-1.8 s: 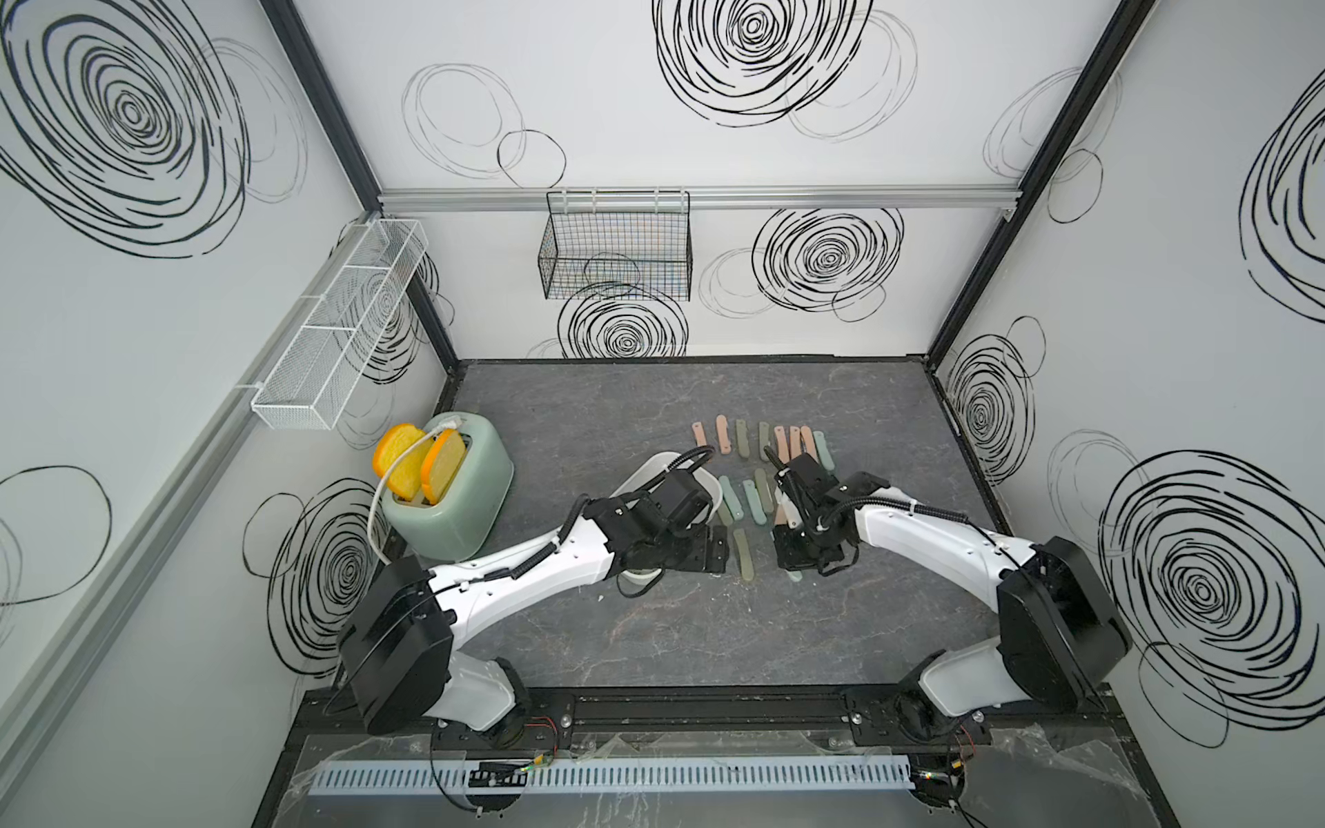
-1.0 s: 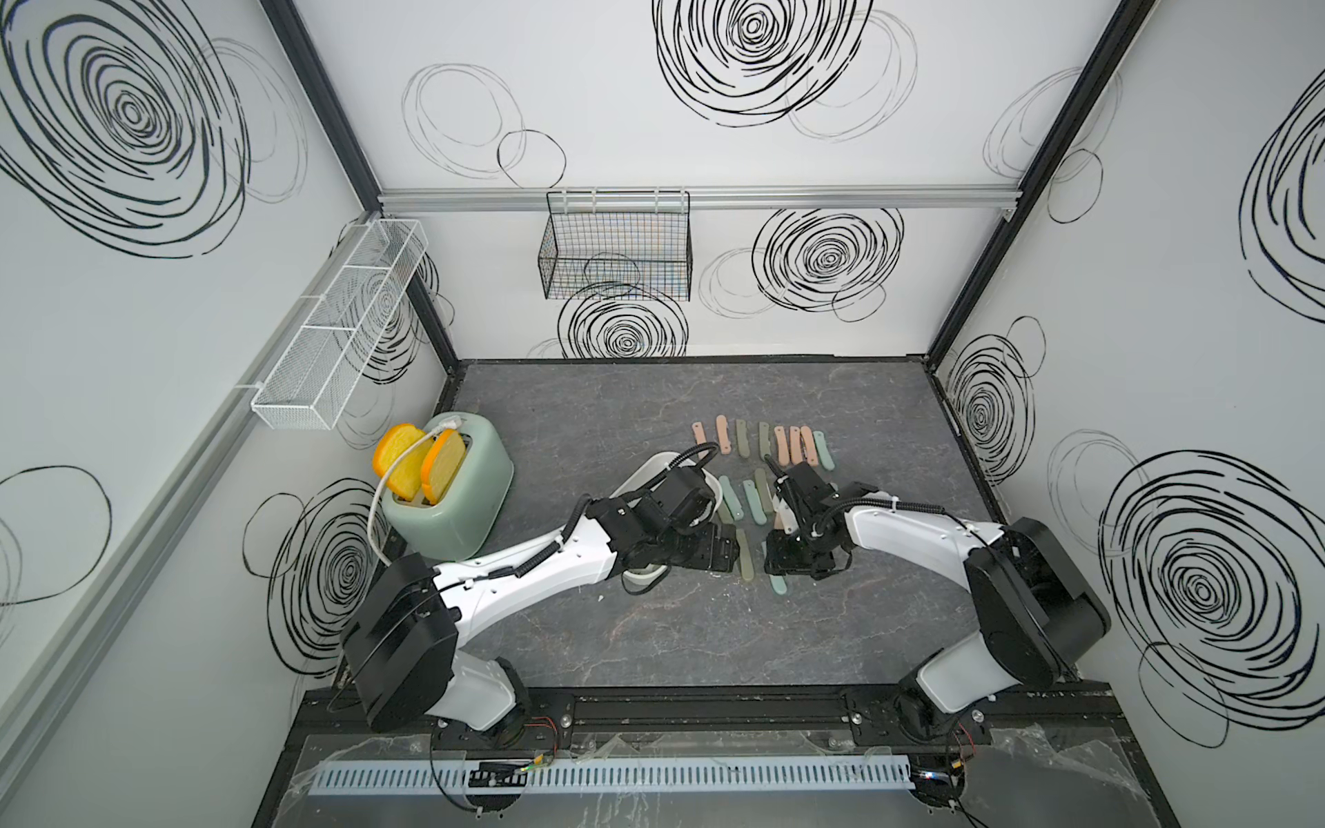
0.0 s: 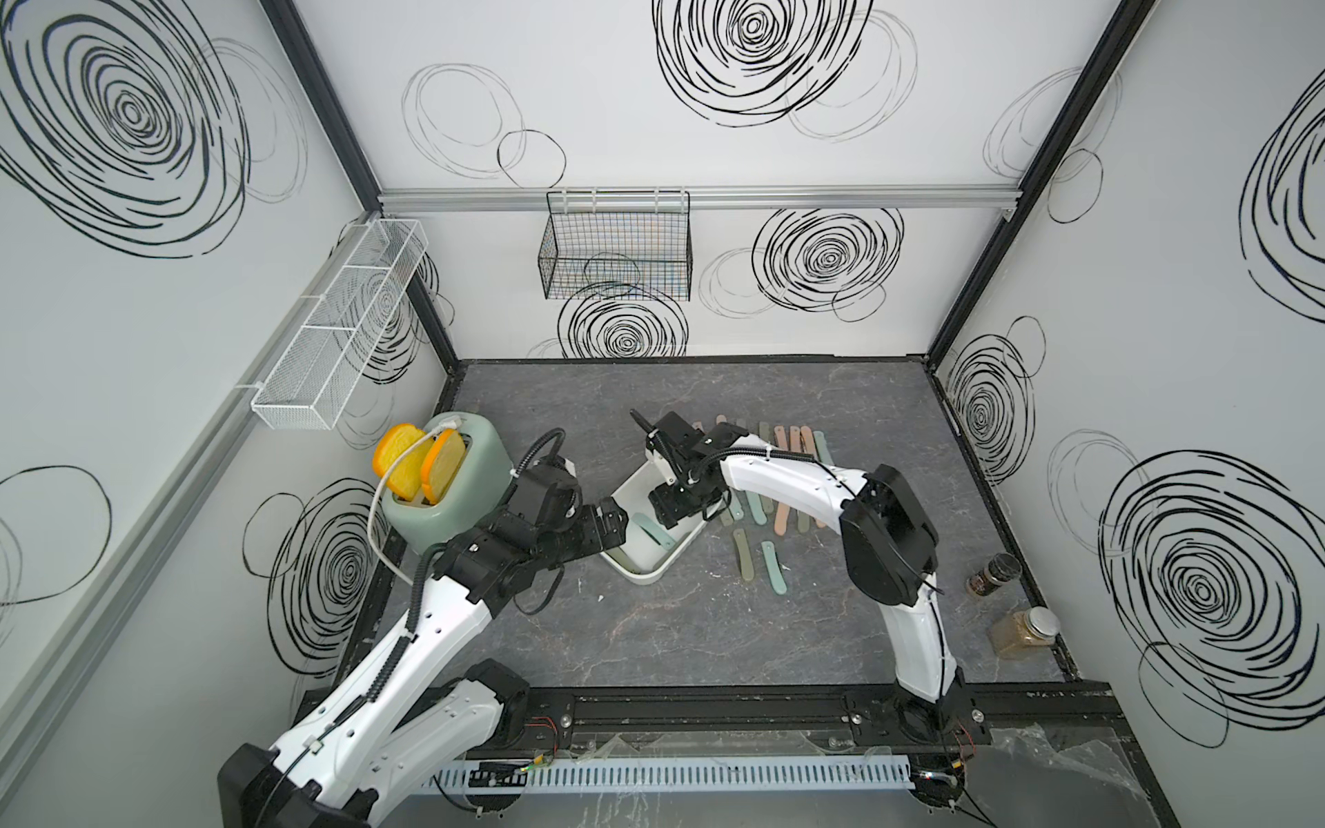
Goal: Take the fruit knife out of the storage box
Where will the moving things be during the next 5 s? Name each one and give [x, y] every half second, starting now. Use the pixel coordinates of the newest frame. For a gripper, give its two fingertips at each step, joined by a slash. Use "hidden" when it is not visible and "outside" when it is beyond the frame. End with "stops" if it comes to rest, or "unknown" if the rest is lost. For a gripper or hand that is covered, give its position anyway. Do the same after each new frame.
mint green fruit knife: [654, 530] [654, 530] [654, 530] [657, 527] [663, 515] [689, 492] [729, 485] [801, 549] [801, 571] stops
left gripper: [617, 501]/[625, 536] [606, 514]/[614, 551] [594, 528]/[602, 565] [597, 526]/[606, 564] [605, 518]/[611, 555] [635, 507]/[640, 545] [676, 503]/[679, 542] [745, 524]/[743, 559] [758, 534]/[752, 573] [667, 470]/[671, 507] [676, 527]/[675, 565]
right gripper: [654, 517]/[671, 509] [647, 525]/[665, 514] [640, 532]/[658, 520] [644, 529]/[658, 520] [649, 517]/[662, 508] [677, 495]/[689, 487] [718, 488]/[731, 482] [791, 546]/[805, 544] [791, 563]/[809, 561] [772, 505]/[791, 503] [735, 484]/[751, 481]

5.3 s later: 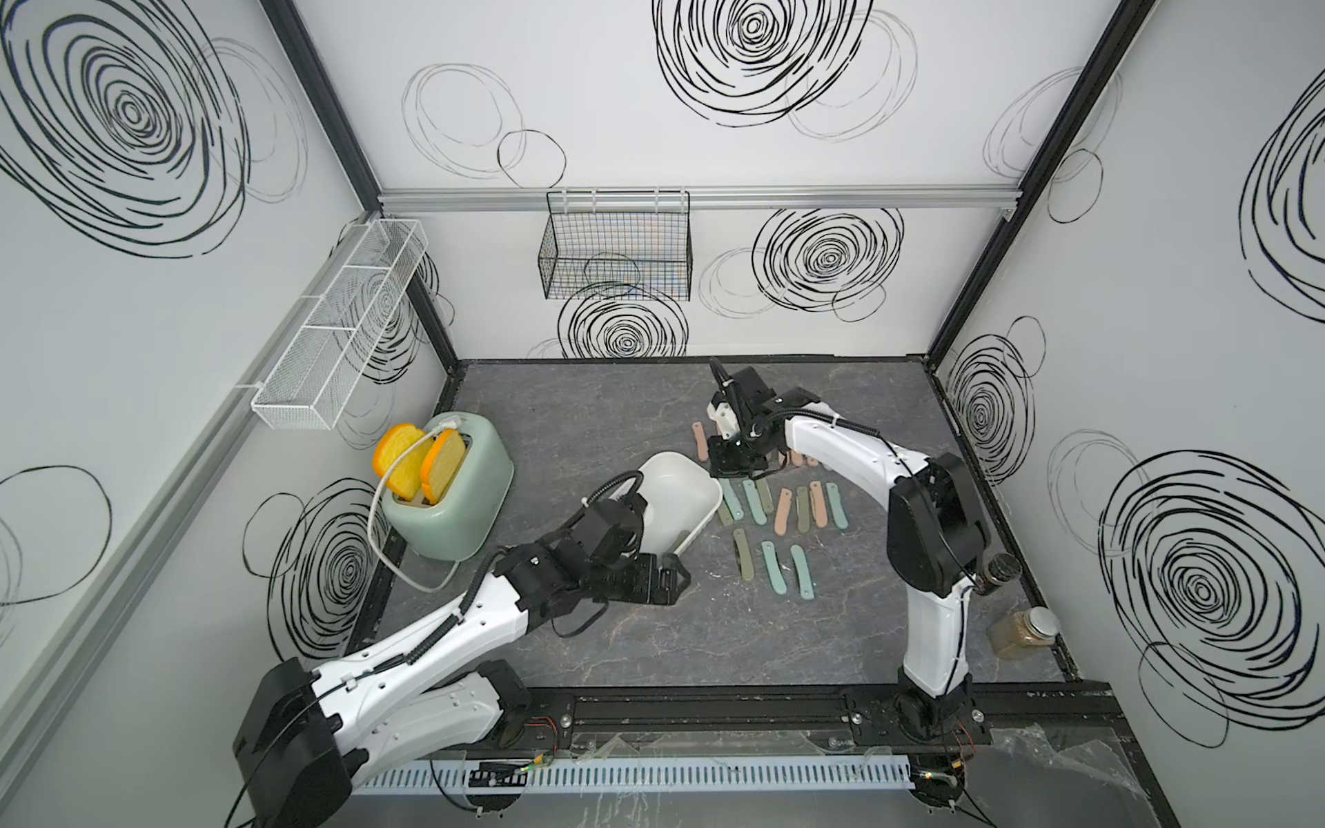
white storage box: [656, 515] [655, 513] [663, 500] [669, 496] [669, 498] [669, 499] [669, 499] [659, 492] [654, 487] stops
olive green fruit knife: hidden hidden hidden hidden [619, 505] [619, 507] [619, 507] [620, 502] [624, 493] [629, 481] [640, 462]
left gripper: [681, 561]/[677, 600] [694, 571]/[688, 612] [676, 537]/[675, 575] [653, 504]/[656, 539] [632, 497]/[638, 532] [602, 497]/[610, 535] [590, 508]/[596, 548] [589, 518]/[596, 558] stops
right gripper: [712, 472]/[727, 468] [699, 476]/[713, 472] [702, 495]/[713, 491] [686, 514]/[697, 508] [663, 504]/[678, 498] [637, 498]/[653, 491] [617, 510]/[633, 504] [614, 509]/[628, 504] [620, 502]/[632, 497] [626, 489]/[639, 485] [637, 470]/[650, 466]

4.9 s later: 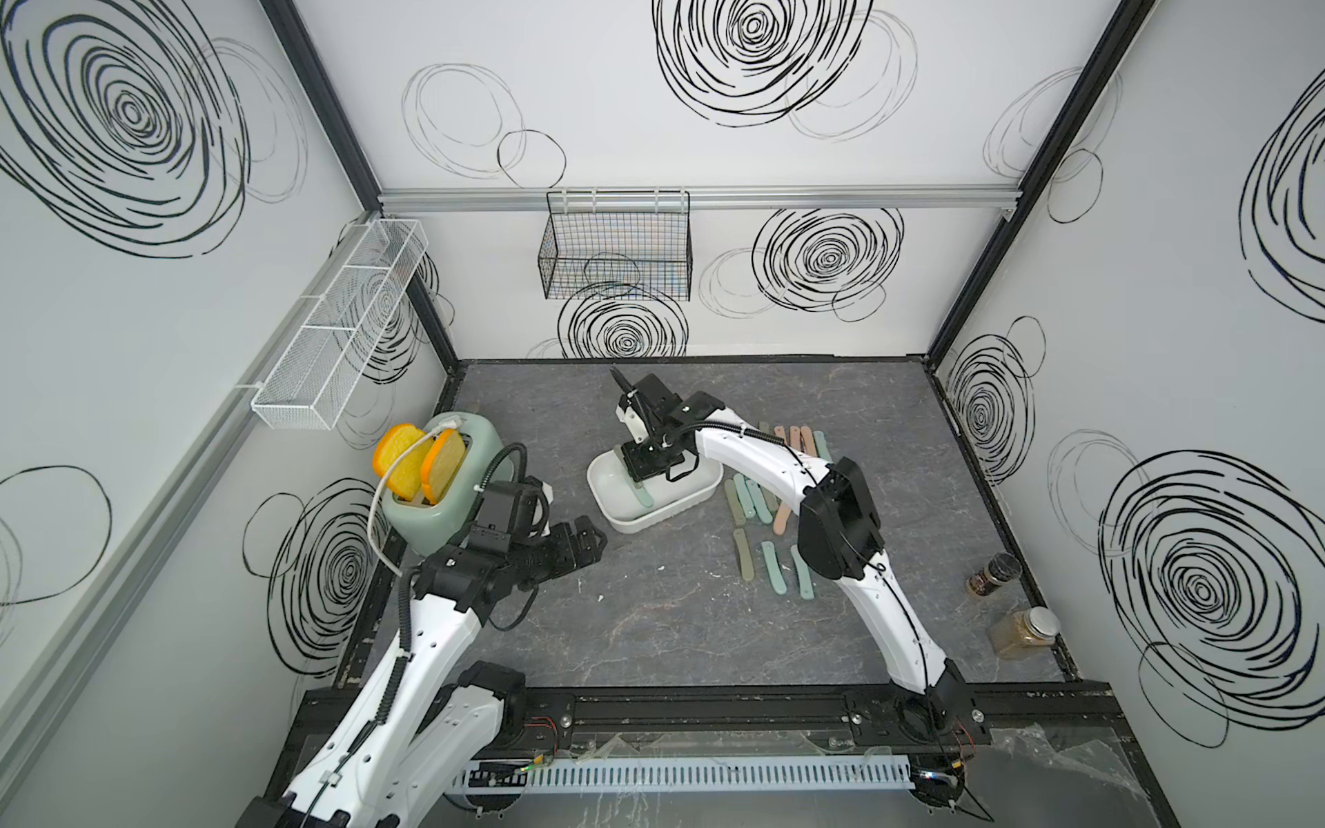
olive green fruit knife: [633, 464] [670, 461] [698, 506] [714, 543] stops
mint green fruit knife: [638, 493] [638, 490] [638, 489] [638, 489] [638, 489] [638, 489] [638, 491] [638, 491] [637, 489] [637, 483] [646, 458]
left gripper: [594, 520]/[600, 559] [620, 509]/[625, 548] [647, 517]/[650, 556] [661, 524]/[663, 563] [654, 518]/[656, 557] [629, 491]/[633, 528] [588, 493]/[596, 532] [573, 513]/[582, 553] [576, 518]/[584, 557] [582, 519]/[590, 558] [602, 504]/[611, 541]
right gripper: [629, 472]/[642, 468] [670, 469]/[682, 465] [696, 514]/[708, 511] [709, 549]/[723, 546] [703, 544]/[720, 540] [689, 489]/[708, 486] [636, 476]/[654, 470] [625, 497]/[642, 489] [628, 496]/[642, 489] [631, 490]/[644, 484] [642, 466]/[654, 460]

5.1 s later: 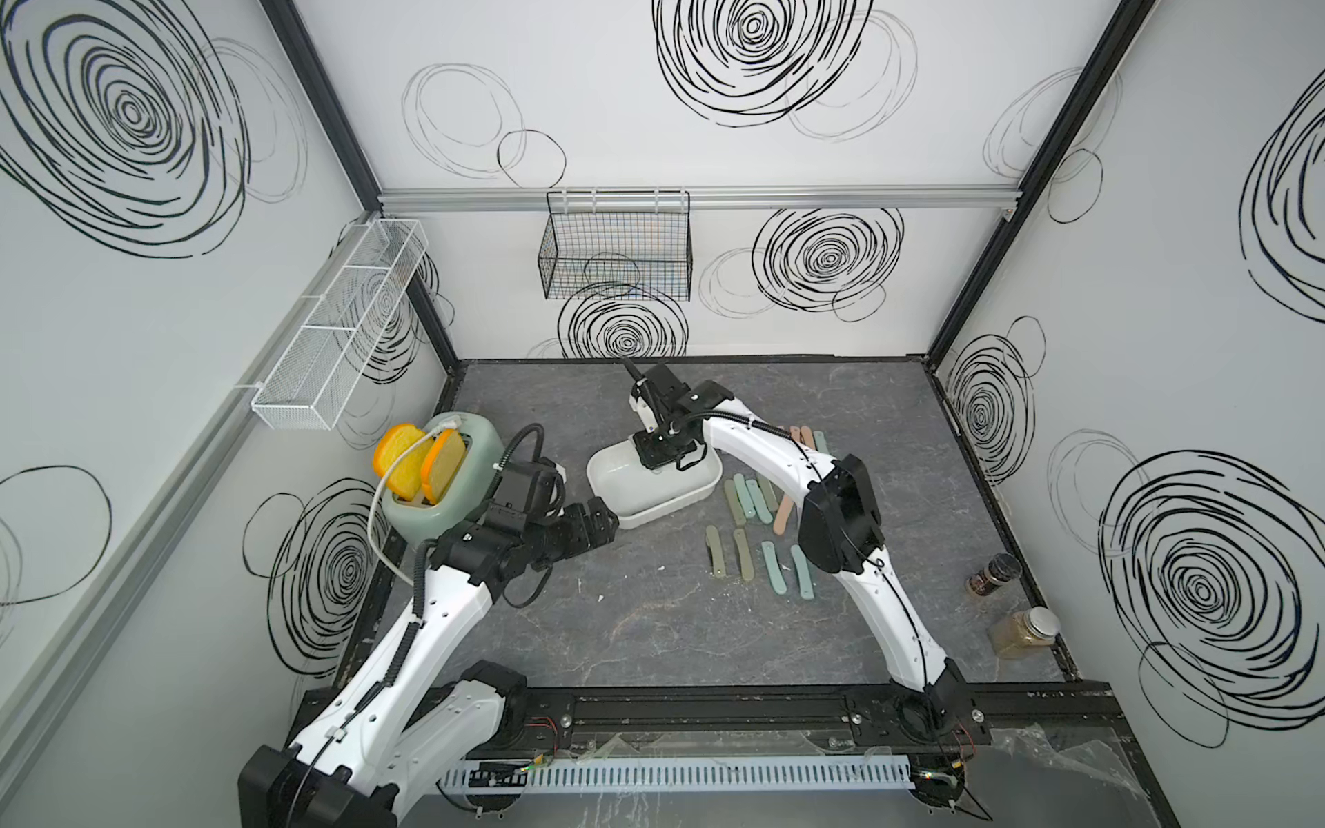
mint green fruit knife: [648, 453] [685, 482] [690, 543] [695, 583] stops
left gripper: [607, 501]/[615, 538] [640, 503]/[644, 542] [646, 528]/[649, 568] [642, 512]/[647, 552] [629, 433]/[636, 465] [624, 407]/[630, 435] [615, 429]/[622, 455] [597, 465]/[606, 494] [593, 474]/[601, 505] [589, 489]/[597, 526] [584, 500]/[591, 538]
right gripper: [644, 462]/[656, 455] [681, 493]/[694, 486] [686, 551]/[699, 546] [688, 574]/[704, 571] [705, 536]/[721, 534] [708, 509]/[723, 507] [695, 491]/[710, 489] [685, 468]/[700, 466] [668, 464]/[685, 461] [640, 493]/[660, 486] [637, 508]/[657, 499]

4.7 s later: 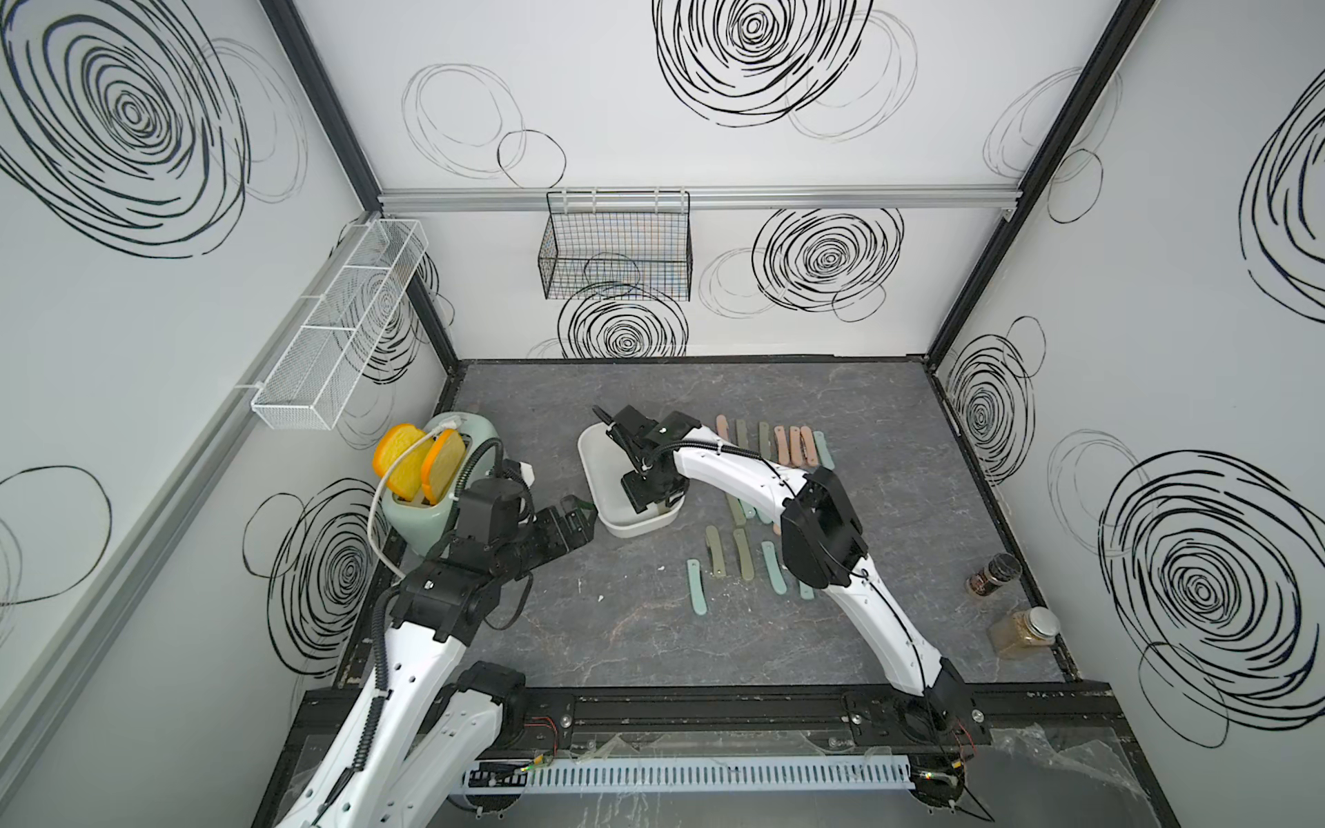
olive green fruit knife: [660, 497] [660, 497] [660, 497] [660, 497] [660, 497] [660, 497] [660, 497] [659, 495] [660, 482] [674, 483] [691, 487]
left gripper: [584, 499]/[592, 538] [584, 501]/[590, 538] [584, 501]/[592, 538] [586, 501]/[592, 540] [587, 503]/[594, 542] [588, 504]/[594, 543] [588, 505]/[594, 544] [590, 505]/[596, 544] [592, 500]/[600, 539] [608, 501]/[614, 541] [627, 504]/[631, 544]
right gripper: [636, 505]/[656, 497] [638, 511]/[658, 501] [641, 504]/[662, 494] [642, 499]/[662, 491] [642, 499]/[662, 491] [643, 501]/[664, 493] [645, 503]/[665, 495] [648, 501]/[663, 495] [650, 485]/[664, 479] [665, 483]/[679, 477] [682, 484]/[696, 479]

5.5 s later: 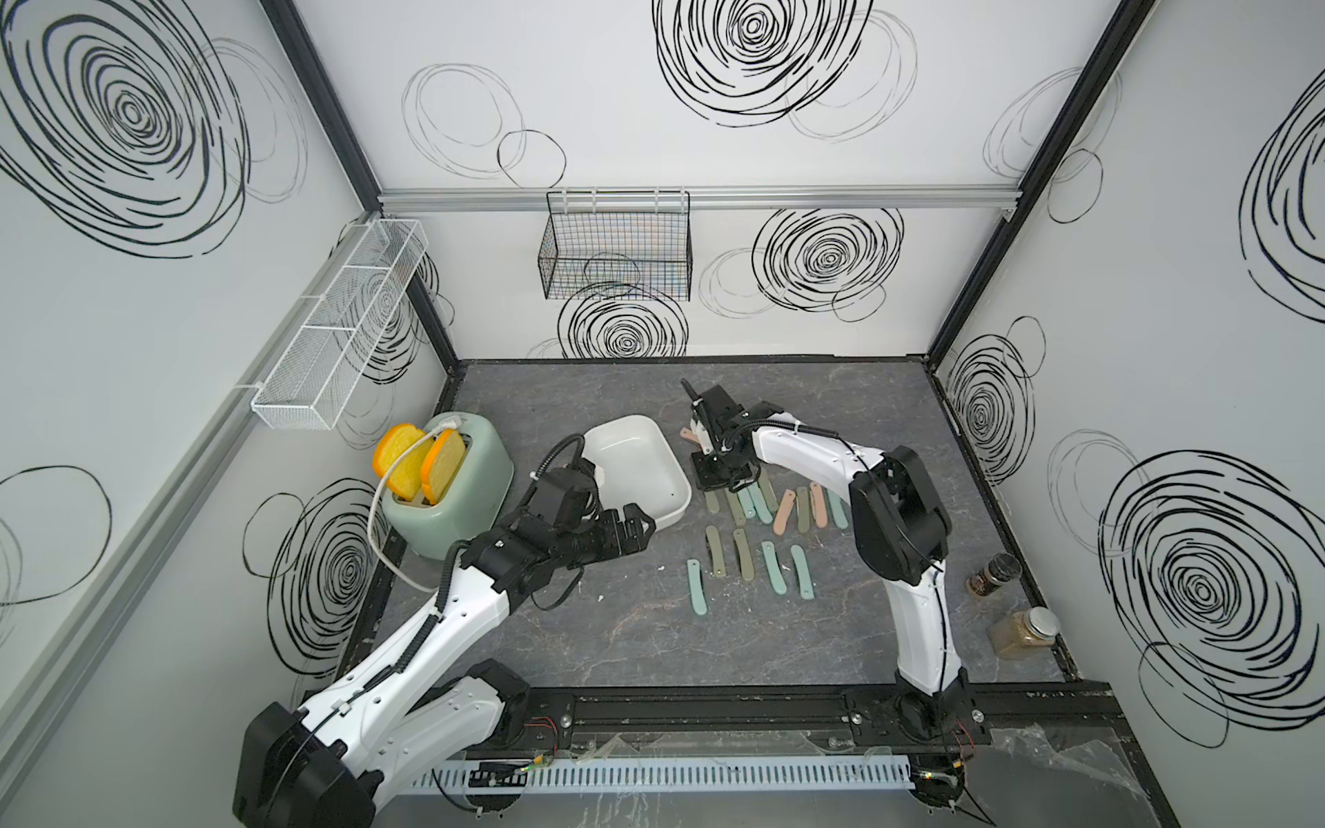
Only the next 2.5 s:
left gripper: [644, 507]/[646, 546] [634, 502]/[638, 543] [585, 494]/[593, 534] [532, 494]/[573, 507] [498, 490]/[564, 484] [493, 480]/[559, 474]
right gripper: [698, 484]/[712, 480] [694, 489]/[714, 484] [735, 447]/[742, 465] [812, 471]/[850, 476] [861, 490]/[928, 487] [861, 476]/[934, 484]

